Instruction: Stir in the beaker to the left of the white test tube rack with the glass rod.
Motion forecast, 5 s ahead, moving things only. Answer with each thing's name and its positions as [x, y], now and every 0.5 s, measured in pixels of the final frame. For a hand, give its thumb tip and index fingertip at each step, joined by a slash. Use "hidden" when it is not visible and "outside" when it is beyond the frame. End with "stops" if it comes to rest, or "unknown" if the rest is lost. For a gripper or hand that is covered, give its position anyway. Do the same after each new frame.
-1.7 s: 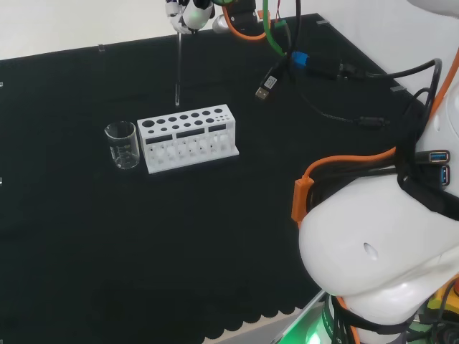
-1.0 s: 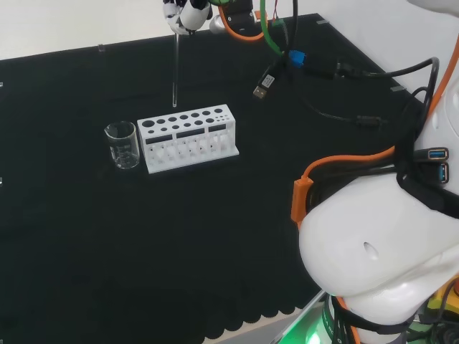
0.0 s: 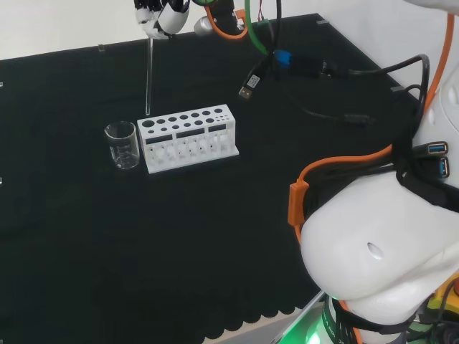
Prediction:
glass rod: [149, 71] [131, 74] [117, 76] [111, 78] [114, 83] [123, 87] [131, 95] [131, 105] [123, 113] [112, 112] [116, 108]
robot hand: [151, 32]/[145, 24] [132, 35]/[126, 27] [117, 37]/[111, 28] [111, 39]/[104, 31] [113, 43]/[106, 35] [122, 48]/[116, 40] [131, 57]/[124, 49] [130, 70]/[123, 62] [123, 78]/[115, 71] [110, 76]/[103, 69] [114, 72]/[107, 65]

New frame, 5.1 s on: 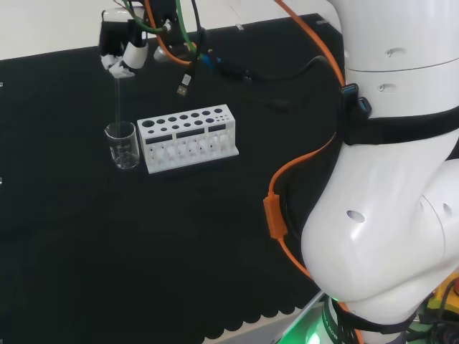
glass rod: [118, 107] [132, 105] [125, 107] [117, 106] [121, 103] [128, 103] [127, 106] [116, 112] [107, 114] [111, 112] [120, 110]
robot hand: [116, 72]/[109, 64] [133, 69]/[127, 62] [124, 71]/[118, 64] [115, 70]/[108, 63] [120, 66]/[112, 59] [127, 67]/[120, 60] [125, 71]/[118, 63] [113, 77]/[106, 69] [101, 79]/[93, 71] [105, 76]/[98, 69] [117, 75]/[110, 68]

